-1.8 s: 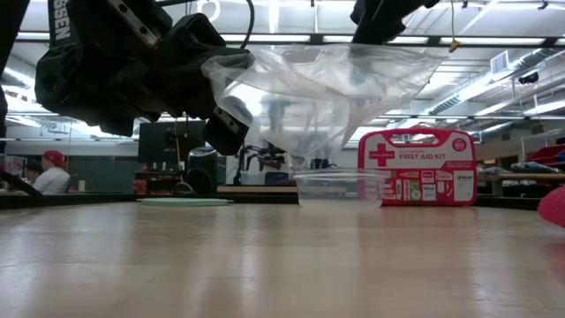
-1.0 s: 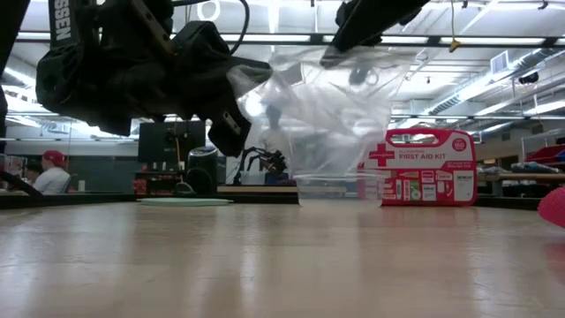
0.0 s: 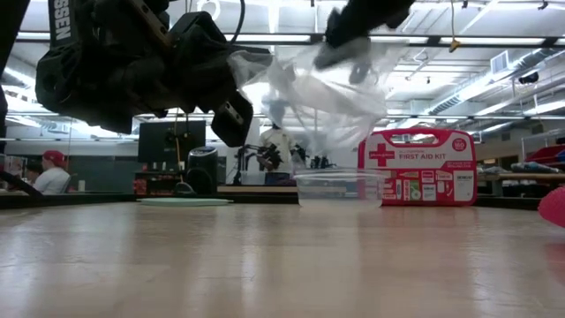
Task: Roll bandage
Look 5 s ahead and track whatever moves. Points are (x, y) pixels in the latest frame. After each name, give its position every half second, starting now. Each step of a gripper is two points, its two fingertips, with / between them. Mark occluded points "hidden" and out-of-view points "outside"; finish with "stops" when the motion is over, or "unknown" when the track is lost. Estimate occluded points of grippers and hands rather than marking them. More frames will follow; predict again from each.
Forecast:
clear plastic zip bag: (321, 94) (320, 89) (321, 106) (323, 97) (318, 102) (313, 94) (309, 90) stops
robot's left gripper: (269, 55)/(269, 55) (269, 55)/(269, 55) (269, 55)/(269, 55) (270, 57)/(270, 57) (270, 55)/(270, 55) (262, 48)/(262, 48) (258, 40)/(258, 40) stops
robot's right gripper: (328, 50)/(316, 69) (336, 39)/(319, 61) (337, 68)/(330, 88) (336, 70)/(328, 92) (329, 61)/(314, 71) (355, 59)/(307, 58) (380, 65)/(311, 56) (352, 63)/(293, 48) (325, 54)/(277, 39) (347, 65)/(298, 58) (329, 47)/(291, 55)

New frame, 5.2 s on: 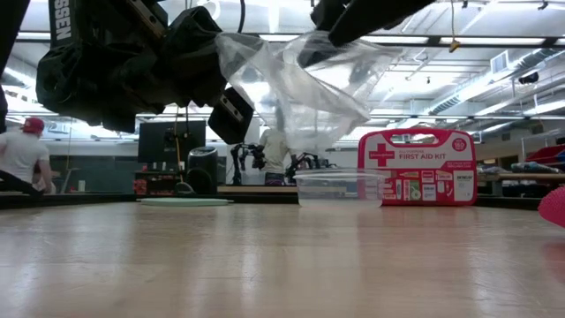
clear plastic zip bag: (309, 87) (313, 91) (317, 95) (323, 98) (332, 101) (348, 101) (354, 103) (376, 113) (380, 97) (410, 107) (400, 111)
robot's left gripper: (259, 40)/(259, 40) (261, 42)/(261, 42) (261, 50)/(261, 50) (261, 56)/(261, 56) (263, 106)/(263, 106) (268, 85)/(268, 85) (282, 84)/(273, 65) (292, 93)/(281, 63) (326, 104)/(322, 79) (345, 74)/(345, 51) outside
robot's right gripper: (332, 42)/(301, 64) (344, 31)/(324, 81) (324, 24)/(321, 55) (345, 62)/(345, 63) (356, 45)/(356, 46) (383, 56)/(383, 56) (390, 65)/(390, 65) (406, 72)/(406, 72) (417, 67)/(417, 67) (437, 73)/(437, 73) (439, 72)/(439, 72)

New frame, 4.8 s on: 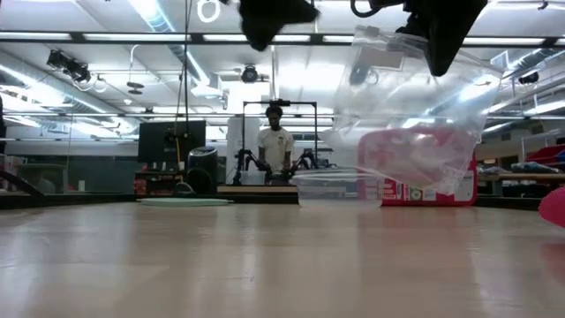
clear plastic zip bag: (413, 110) (380, 112) (348, 115) (292, 134) (277, 135) (272, 135) (273, 136) (275, 133) (254, 129) (277, 131) (260, 140)
robot's left gripper: (317, 16)/outside outside (161, 54)/(157, 42) (203, 75)/(202, 63) (226, 81)/(225, 67) (245, 92)/(247, 80) (253, 89)/(253, 89) (254, 84)/(254, 84) (257, 75)/(257, 75) (256, 82)/(256, 82) (259, 78)/(259, 78)
robot's right gripper: (439, 73)/(439, 73) (434, 69)/(434, 69) (377, 82)/(377, 82) (324, 115)/(324, 115) (307, 109)/(307, 109) (303, 107)/(303, 107) (300, 105)/(298, 106) (288, 78)/(276, 83) (268, 99)/(258, 100) (263, 93)/(256, 95) (296, 135)/(289, 135)

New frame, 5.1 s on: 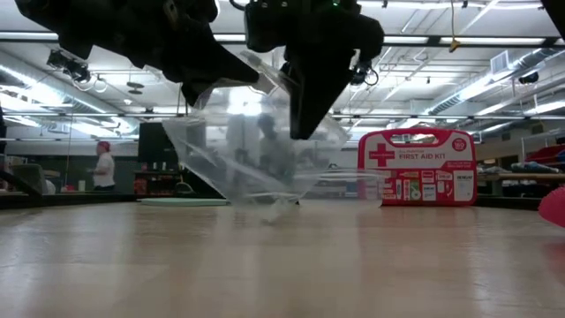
clear plastic zip bag: (256, 141) (280, 135) (274, 141) (268, 147) stops
red bandage roll: (556, 207) (556, 207) (556, 207) (556, 207) (556, 207) (556, 208) (556, 210) (556, 212) (546, 184) (516, 159) (412, 104)
robot's left gripper: (259, 78)/(259, 78) (257, 79)/(257, 79) (243, 93)/(243, 93) (234, 102)/(234, 102) (230, 111)/(230, 111) (230, 114)/(230, 113) (229, 113)/(229, 113) (229, 113)/(229, 113) (239, 98)/(239, 98) (236, 93)/(236, 93) (249, 98)/(249, 98)
robot's right gripper: (303, 137)/(296, 138) (327, 90)/(318, 95) (377, 38)/(362, 49) outside/(516, 95) outside outside outside/(558, 221) outside outside (539, 162)/(529, 162) (437, 104)/(435, 104)

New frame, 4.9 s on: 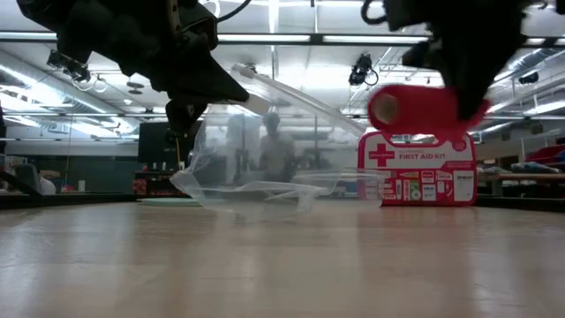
clear plastic zip bag: (265, 147) (265, 145) (247, 138) (235, 136) (230, 134) (222, 122) (225, 111) (228, 102) (230, 99) (233, 97) (235, 102)
red bandage roll: (427, 110) (350, 78) (343, 92) (338, 98) (324, 90) (316, 98) (319, 99) (321, 100) (325, 98) (327, 102) (333, 103)
robot's left gripper: (248, 98)/(248, 98) (250, 95)/(250, 95) (254, 79)/(254, 79) (255, 75)/(255, 75) (255, 76)/(255, 76) (256, 69)/(256, 69) (258, 70)/(258, 70) stops
robot's right gripper: (462, 119)/(459, 120) (383, 88)/(382, 89) (376, 105)/(375, 105) (370, 111)/(369, 112) (358, 104)/(357, 105) (346, 114)/(345, 114) (349, 115)/(349, 115) (354, 114)/(354, 115) (358, 112)/(358, 112) (358, 116)/(358, 116) (367, 115)/(367, 115)

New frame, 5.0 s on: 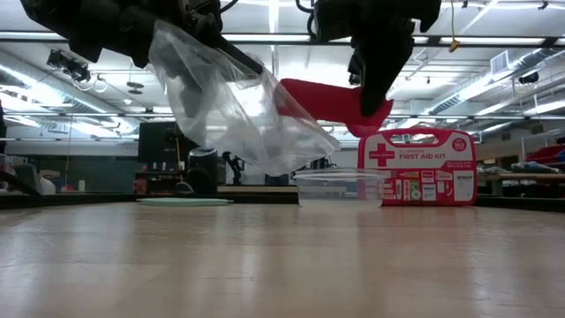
clear plastic zip bag: (235, 102) (237, 97) (230, 88) (231, 90) (235, 85) (235, 99) (252, 48) (238, 36) (240, 33) (247, 28) (267, 19)
red bandage roll: (333, 103) (338, 108) (325, 93) (320, 103) (315, 103) (311, 111) (277, 75) (247, 48) (240, 36) (246, 28) (256, 25)
robot's left gripper: (262, 70)/(262, 70) (264, 62)/(264, 62) (262, 62)/(262, 62) (264, 54)/(264, 54) (267, 64)/(267, 64) (265, 84)/(265, 83) (261, 72)/(261, 72) (263, 73)/(263, 73) (264, 67)/(264, 67) (285, 78)/(285, 78) (298, 53)/(298, 53)
robot's right gripper: (367, 115)/(367, 115) (372, 117)/(372, 117) (355, 111)/(355, 111) (358, 117)/(358, 117) (349, 114)/(349, 114) (347, 116)/(347, 116) (318, 96)/(318, 96) (294, 60)/(294, 60) (277, 56)/(276, 56) (269, 59)/(269, 59) (294, 62)/(291, 64)

